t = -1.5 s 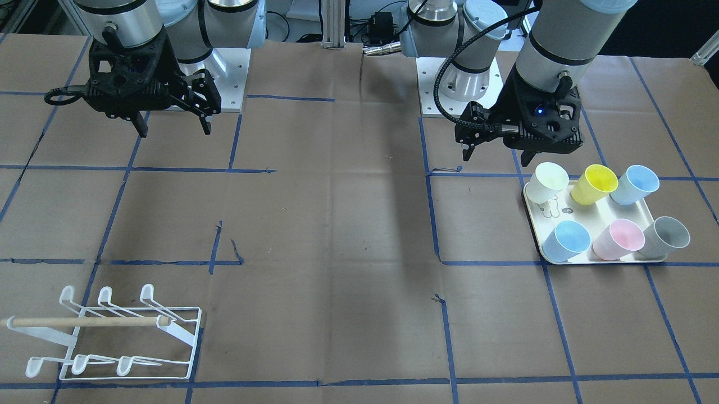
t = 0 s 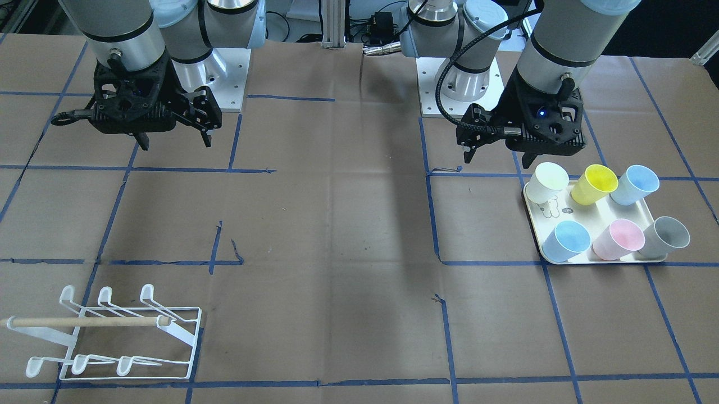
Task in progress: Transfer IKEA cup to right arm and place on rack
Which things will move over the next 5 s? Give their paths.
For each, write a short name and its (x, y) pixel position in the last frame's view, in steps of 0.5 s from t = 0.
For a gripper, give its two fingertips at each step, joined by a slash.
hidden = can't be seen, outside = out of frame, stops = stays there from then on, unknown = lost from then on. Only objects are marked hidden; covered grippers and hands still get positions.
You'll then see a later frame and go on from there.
light blue cup: (566, 240) (566, 240) (566, 240) (566, 240) (566, 240) (566, 240) (566, 240) (566, 240) (568, 239) (587, 232) (591, 215)
robot's left gripper: (524, 165)/(471, 161) (582, 174)/(532, 174) (620, 188)/(571, 187) (609, 214)/(563, 210) (589, 222)/(547, 218) (566, 223)/(528, 219) (569, 235)/(531, 232) (570, 238)/(537, 236) (561, 241)/(558, 240) (580, 222)/(579, 222) (593, 190)/(592, 190)
robot's right gripper: (207, 142)/(151, 146) (208, 146)/(153, 150) (209, 148)/(153, 151) (209, 149)/(153, 152) (209, 154)/(153, 157) (207, 166)/(150, 169) (212, 181)/(155, 186) (224, 201)/(166, 210) (244, 213)/(191, 223) (246, 223)/(203, 222) (243, 209)/(210, 216)

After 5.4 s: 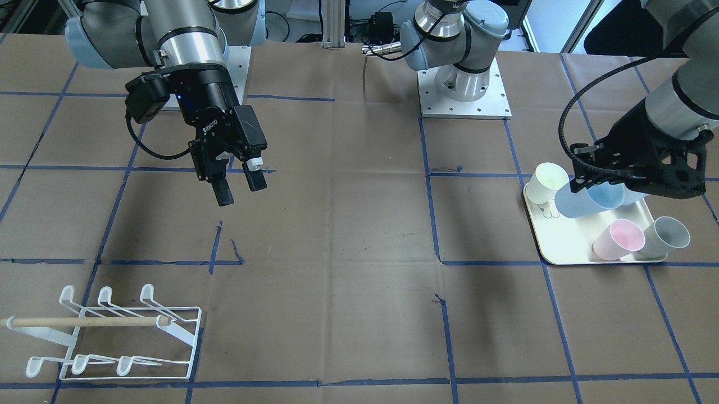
light blue cup: (589, 199) (519, 226) (453, 230) (394, 213) (382, 205) (370, 197) stops
robot's left gripper: (560, 192)/(559, 192) (506, 212)/(505, 211) (449, 212)/(448, 211) (388, 187)/(387, 186) (367, 175)/(366, 174) stops
robot's right gripper: (262, 188)/(237, 201) (304, 166)/(292, 177) (298, 161)/(296, 170) (276, 144)/(281, 161) (284, 139)/(290, 154) (297, 156)/(303, 160) (323, 170)/(324, 169) (340, 183)/(339, 179) (359, 199)/(355, 192) (363, 204)/(358, 196) (366, 204)/(362, 198)

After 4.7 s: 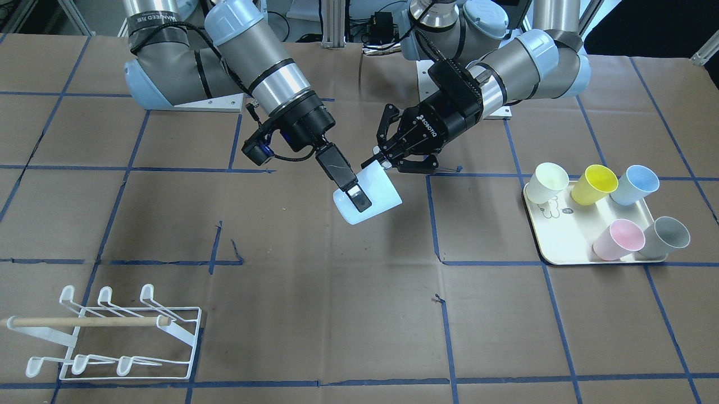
light blue cup: (367, 195) (368, 193) (369, 191) (344, 211) (279, 249) (191, 295) (157, 318) (124, 341) (95, 362) (100, 364) (124, 361)
robot's left gripper: (363, 171)/(363, 170) (363, 171)/(363, 170) (376, 181)/(357, 155) (416, 192)/(379, 149) (486, 231)/(439, 195) (512, 258)/(462, 243) (519, 197)/(467, 197) (520, 144)/(468, 146) (537, 136)/(490, 139) (574, 117)/(532, 119) (583, 131)/(544, 132)
robot's right gripper: (364, 204)/(359, 197) (366, 203)/(362, 197) (366, 202)/(362, 197) (356, 215)/(353, 208) (290, 257)/(289, 253) (194, 303)/(169, 302) (126, 342)/(81, 343) (110, 362)/(63, 363) (113, 369)/(67, 370) (118, 370)/(73, 371) (129, 364)/(85, 365)

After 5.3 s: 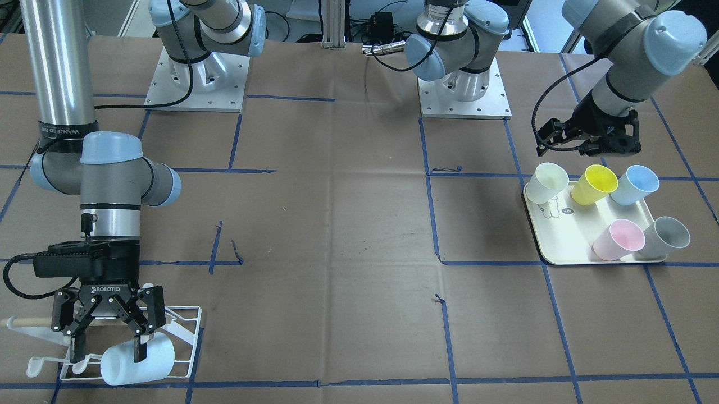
white cup: (547, 183) (547, 183) (547, 183) (547, 183) (565, 187) (590, 189) (565, 208) (524, 233) (471, 241) (419, 248) (386, 232)
robot's left gripper: (578, 151)/(540, 151) (561, 172)/(525, 173) (552, 176)/(517, 177) (545, 178)/(524, 179) (545, 181)/(544, 181) (576, 177)/(575, 177) (570, 196)/(569, 196) (506, 217)/(504, 217) (450, 232)/(449, 231) (403, 224)/(402, 223) (378, 206)/(377, 205)
robot's right gripper: (135, 360)/(82, 361) (136, 359)/(76, 362) (136, 334)/(71, 345) (149, 255)/(87, 278) (197, 166)/(153, 201) (229, 147)/(215, 183) (234, 144)/(244, 171) (239, 153)/(250, 173) (244, 170)/(253, 181) (265, 187)/(271, 186) (300, 195)/(306, 190)

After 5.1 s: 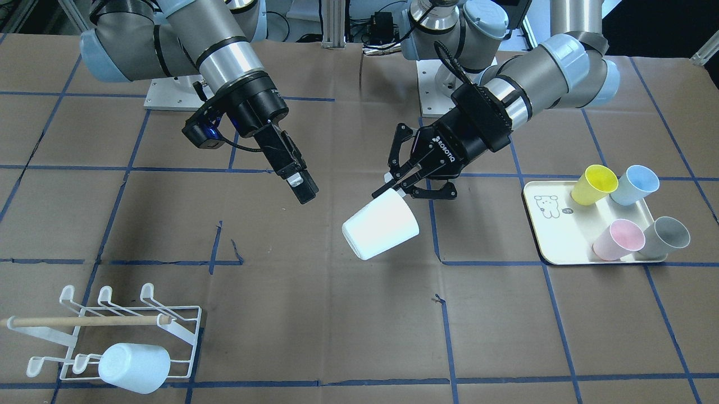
white cup: (381, 226) (368, 215) (354, 205) (354, 204) (355, 204) (355, 204) (356, 203) (356, 202) (309, 236) (223, 274) (124, 311)
robot's left gripper: (375, 201)/(374, 200) (353, 183)/(352, 182) (350, 181)/(349, 180) (349, 181)/(349, 180) (349, 181)/(349, 180) (350, 181)/(349, 180) (351, 183)/(349, 179) (373, 199)/(344, 157) (436, 213)/(396, 164) (496, 246)/(447, 211) (527, 233)/(477, 225)
robot's right gripper: (307, 198)/(312, 192) (329, 209)/(329, 202) (342, 213)/(337, 208) (345, 218)/(338, 212) (351, 219)/(343, 214) (354, 221)/(348, 216) (355, 221)/(349, 216) (355, 221)/(348, 217) (330, 242)/(326, 236) (223, 298)/(217, 294) (104, 331)/(79, 331)

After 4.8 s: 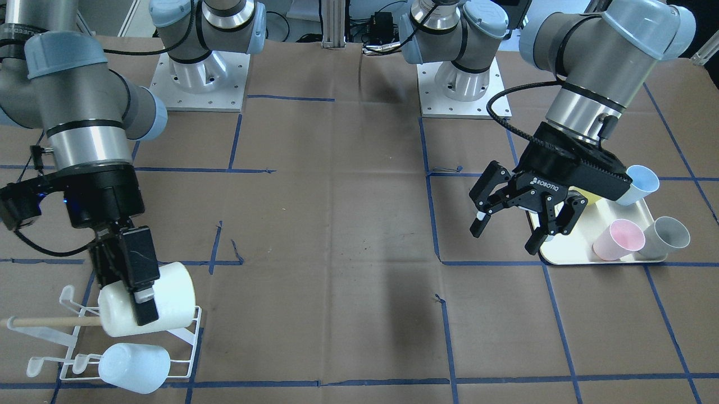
white cup: (147, 300) (85, 330) (23, 361) (9, 370) (20, 369) (31, 368) (44, 369) (56, 369) stops
robot's left gripper: (525, 251)/(474, 234) (519, 192)/(469, 191) (523, 161)/(473, 162) stops
robot's right gripper: (149, 320)/(132, 318) (27, 353)/outside outside (3, 399)/outside (27, 389)/outside (42, 379)/outside (27, 379)/outside (13, 358)/outside (89, 293)/(23, 301) (164, 194)/(106, 196) (219, 157)/(162, 154)

